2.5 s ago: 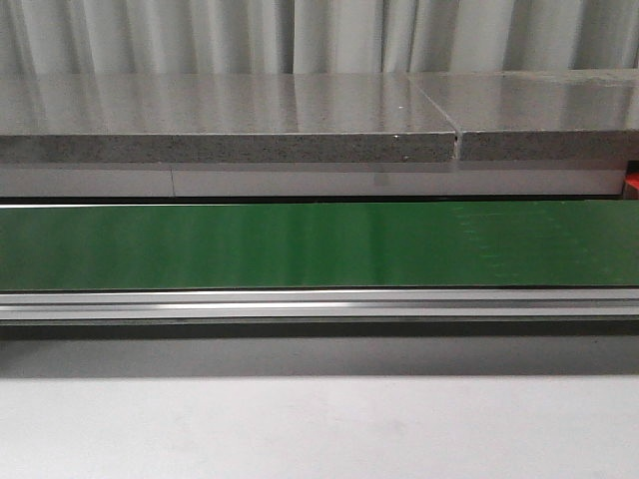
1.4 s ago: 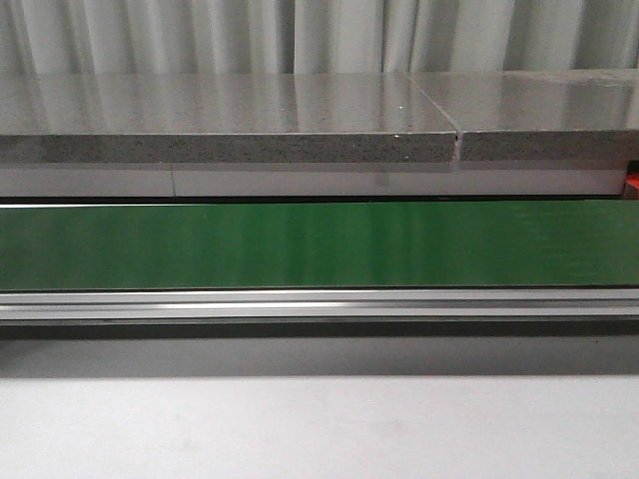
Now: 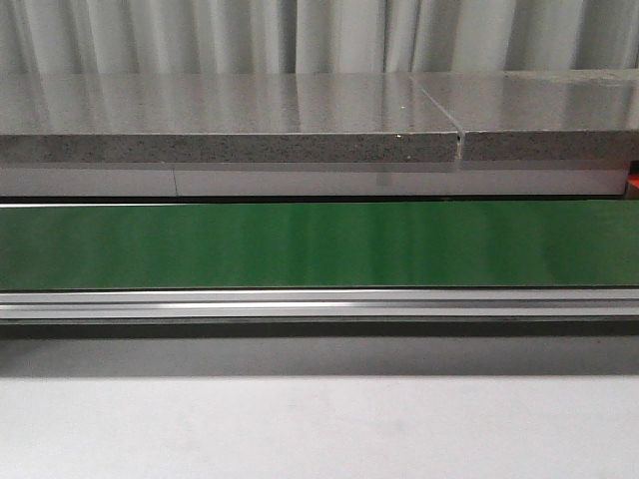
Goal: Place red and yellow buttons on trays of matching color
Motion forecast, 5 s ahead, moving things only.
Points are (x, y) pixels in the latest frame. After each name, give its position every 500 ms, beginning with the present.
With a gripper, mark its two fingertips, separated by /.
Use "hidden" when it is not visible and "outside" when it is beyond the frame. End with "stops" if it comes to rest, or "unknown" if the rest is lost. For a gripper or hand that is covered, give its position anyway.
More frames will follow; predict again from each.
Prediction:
red mushroom push button: hidden hidden (3, 215) (20, 211) (44, 211) (71, 211) (101, 210) (134, 210) (167, 209) (201, 209) (233, 209)

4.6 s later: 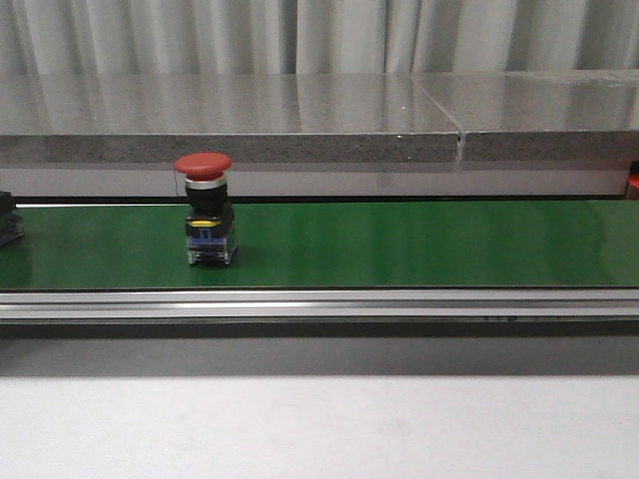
red mushroom push button: (208, 209) (240, 209) (268, 209) (297, 208) (327, 206) (343, 188) (451, 94) hidden hidden hidden hidden
yellow mushroom push button: (1, 207) (13, 198) (35, 198) (61, 197) (91, 197) (119, 197) (148, 197) (180, 196) (207, 196) (233, 195) (260, 195)
robot's right gripper: outside outside outside (293, 108)/(360, 96) (327, 180)/(386, 164) (334, 172)/(370, 163) (435, 60)/(475, 58) outside outside outside outside

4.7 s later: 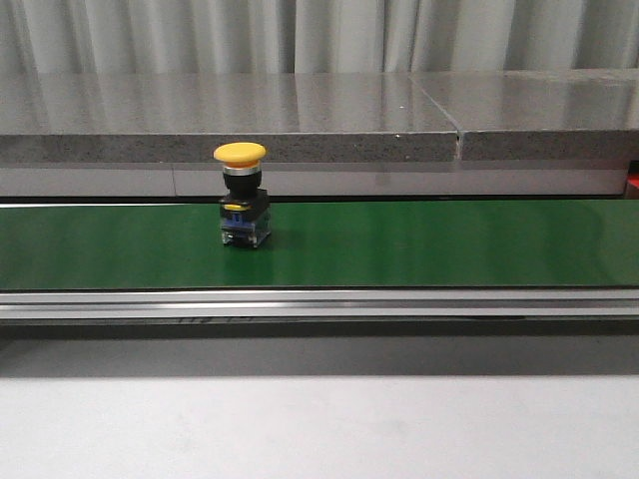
yellow mushroom push button: (244, 195) (272, 195) (299, 195) (328, 194) (359, 194) (389, 193) (412, 192) (419, 192) hidden hidden hidden
robot's right gripper: outside outside outside outside (557, 27)/(632, 33) (440, 134)/(502, 134) (382, 165)/(436, 163) (398, 148)/(430, 147) (548, 52)/(590, 60) outside outside

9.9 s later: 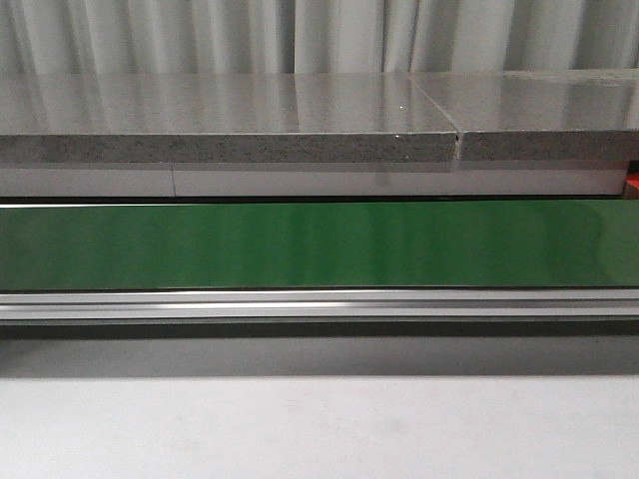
red mushroom push button: hidden hidden hidden hidden hidden hidden hidden hidden hidden (2, 209) (16, 203)

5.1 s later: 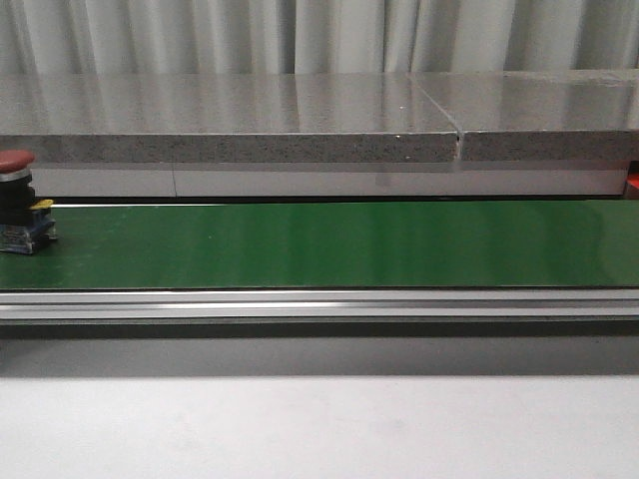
red mushroom push button: (19, 203) (44, 202) (70, 202) (100, 201) (129, 201) (158, 201) (183, 201) (212, 200) (238, 200) (267, 200) (292, 195)
yellow mushroom push button: hidden hidden hidden hidden hidden hidden hidden hidden hidden (1, 222) (17, 218)
robot's right gripper: outside outside outside outside outside outside outside outside outside (382, 29)/(449, 34) (319, 136)/(374, 127)

